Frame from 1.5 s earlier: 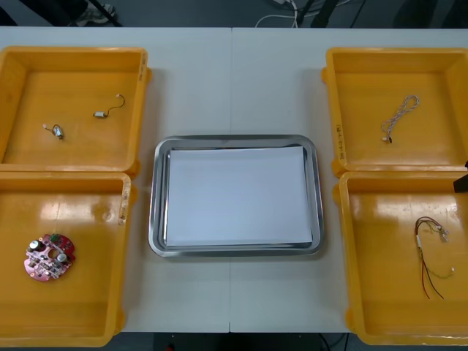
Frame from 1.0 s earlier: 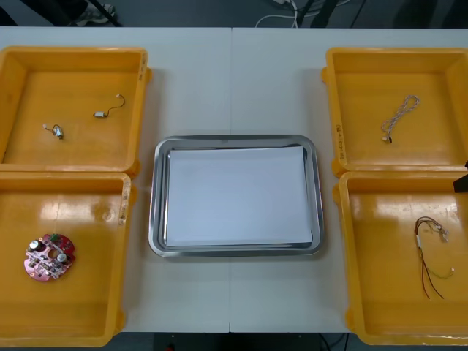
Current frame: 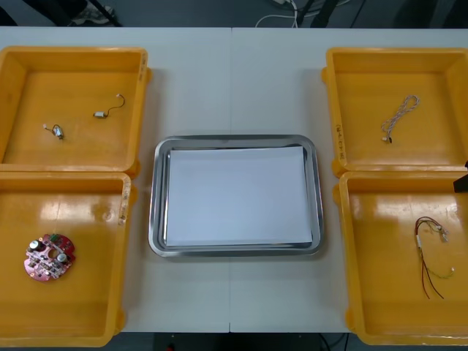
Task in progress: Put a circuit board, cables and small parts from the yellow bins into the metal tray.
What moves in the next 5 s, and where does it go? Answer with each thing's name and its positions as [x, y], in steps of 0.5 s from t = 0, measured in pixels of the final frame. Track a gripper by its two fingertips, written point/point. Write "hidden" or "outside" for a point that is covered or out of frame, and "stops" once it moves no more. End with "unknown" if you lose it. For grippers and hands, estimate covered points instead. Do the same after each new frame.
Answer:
robot's left gripper: outside outside outside outside outside outside outside outside [4, 214]/outside [2, 221]/outside [26, 223]/[5, 210]
robot's right gripper: [456, 189]/outside [456, 189]/outside [456, 189]/outside [456, 189]/outside [456, 189]/outside [456, 189]/outside [456, 189]/outside [457, 183]/outside [453, 191]/outside [453, 219]/outside [437, 233]/[464, 235]

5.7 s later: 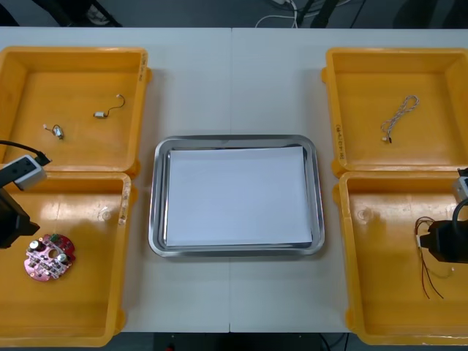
round red circuit board: [50, 257] [50, 257] [50, 257] [50, 257] [50, 257] [49, 257] [48, 257] [46, 256] [34, 257] [15, 260] [5, 245]
multicoloured wire harness: [430, 252] [430, 252] [430, 252] [430, 252] [430, 252] [430, 254] [431, 258] [431, 262] [441, 242] [458, 206] [465, 196]
robot's left gripper: [36, 230]/[20, 212] [50, 236]/[35, 218] [55, 238]/[41, 221] [56, 241]/[42, 225] [61, 243]/[47, 226] [62, 244]/[49, 228] [61, 246]/[47, 230] [54, 239]/[52, 237] [49, 244]/[47, 242] [25, 240]/[23, 238] [11, 226]/[9, 224]
robot's right gripper: [422, 242]/[448, 244] [412, 249]/[436, 251] [406, 242]/[429, 244] [403, 242]/[426, 244] [401, 242]/[424, 244] [400, 240]/[423, 242] [409, 240]/[410, 240] [412, 246]/[412, 246] [439, 236]/[440, 236] [448, 191]/[448, 191] [467, 176]/[467, 176]

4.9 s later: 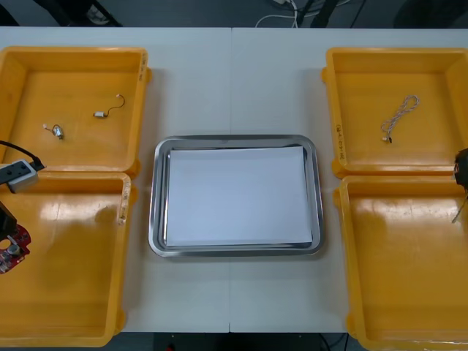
round red circuit board: [1, 249] [21, 230] [71, 207] [122, 200] [149, 211] [165, 218] [179, 219] [186, 219] [187, 221] stops
multicoloured wire harness: [465, 196] hidden [467, 162] [430, 178] [409, 181] [398, 185] [389, 188] [385, 190] [384, 190] [382, 191] [380, 191]
robot's left gripper: [11, 229]/[9, 227] [31, 208]/[30, 205] [79, 184]/[77, 182] [129, 177]/[127, 175] [155, 189]/[153, 186] [172, 194]/[170, 192] [187, 198]/[185, 196] [192, 199]/[190, 197] [192, 204]/[191, 202] [194, 204]/[192, 202] [197, 207]/[189, 199]
robot's right gripper: [458, 180]/[459, 180] outside [463, 161]/[464, 161] [414, 164]/[414, 164] [385, 171]/[386, 171] [377, 174]/[378, 173] [365, 178]/[365, 177] [363, 180]/[364, 179] [362, 180]/[362, 180] stops

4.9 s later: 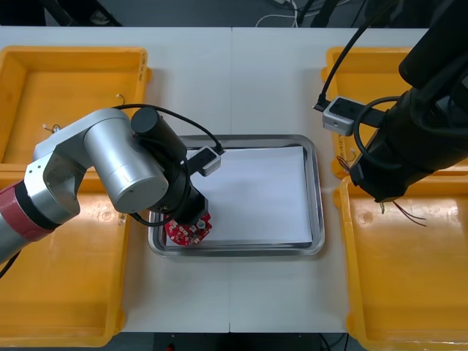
multicoloured wire harness: [380, 191] [378, 191] [376, 190] [360, 195] [324, 207] [306, 215] [292, 215] [283, 217] [279, 218] stops
robot's left gripper: [194, 205]/[191, 202] [202, 210]/[186, 195] [193, 201]/[177, 187] [162, 172]/[142, 160] [135, 140]/[112, 131] [101, 123]/[76, 118] [80, 117]/[54, 114] [67, 112]/[42, 110] [67, 110]/[43, 110] [64, 112]/[41, 112] [62, 117]/[39, 117]
robot's right gripper: [359, 181]/[359, 180] [359, 180]/[359, 179] [359, 180]/[359, 179] [339, 181]/[339, 181] [300, 197]/[301, 196] [290, 215]/[291, 214] [273, 206]/[273, 206] [267, 214]/[267, 214] [264, 213]/[264, 212] [265, 220]/[267, 211] [265, 222]/[270, 200]

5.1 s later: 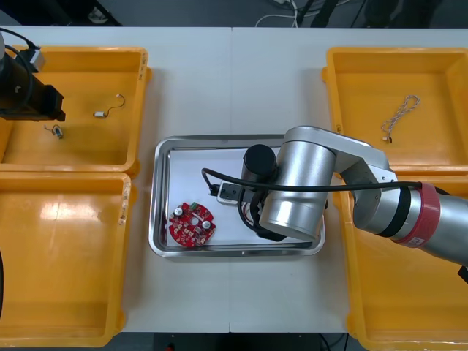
robot's left gripper: [62, 119]/[39, 119] [63, 124]/[41, 124] [65, 122]/[43, 122] [65, 132]/[44, 131] [60, 134]/[51, 134] [60, 133]/[56, 133] [49, 125]/[45, 124] [47, 116]/[41, 115] [92, 105]/[88, 103] [152, 126]/[147, 125] [180, 145]/[176, 143]
robot's right gripper: [267, 223]/[272, 200] [286, 209]/[295, 187] [296, 154]/[309, 134] [335, 116]/[353, 101] [384, 84]/[408, 73] [418, 86]/[445, 81] [430, 96]/[458, 97] [427, 84]/[453, 88] [407, 88]/[431, 94] [401, 97]/[423, 103] [398, 103]/[418, 113]

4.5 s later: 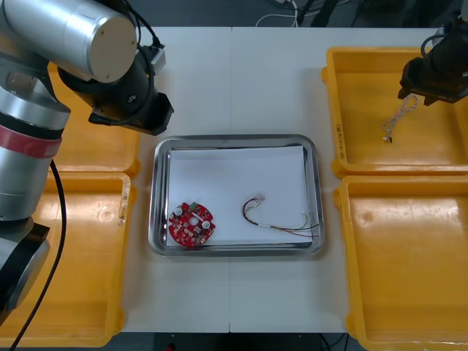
twisted white cable: [400, 117] [400, 117] [400, 117] [400, 117] [400, 117] [400, 117] [397, 117] [394, 117] [405, 115] [411, 99] [403, 81]
robot's left gripper: [152, 126]/[147, 125] [180, 145]/[176, 143] [189, 155]/[185, 153] [191, 165]/[187, 163] [195, 172]/[183, 166] [199, 174]/[180, 165] [182, 171]/[161, 161] [152, 142]/[129, 135] [115, 128]/[91, 126] [112, 116]/[89, 113] [109, 108]/[88, 106]
robot's right gripper: [401, 97]/[423, 103] [398, 103]/[418, 113] [390, 104]/[409, 116] [387, 110]/[405, 122] [381, 111]/[398, 123] [381, 119]/[398, 131] [382, 121]/[389, 128] [386, 124]/[386, 125] [399, 123]/[399, 123] [418, 107]/[419, 107] [419, 82]/[419, 82]

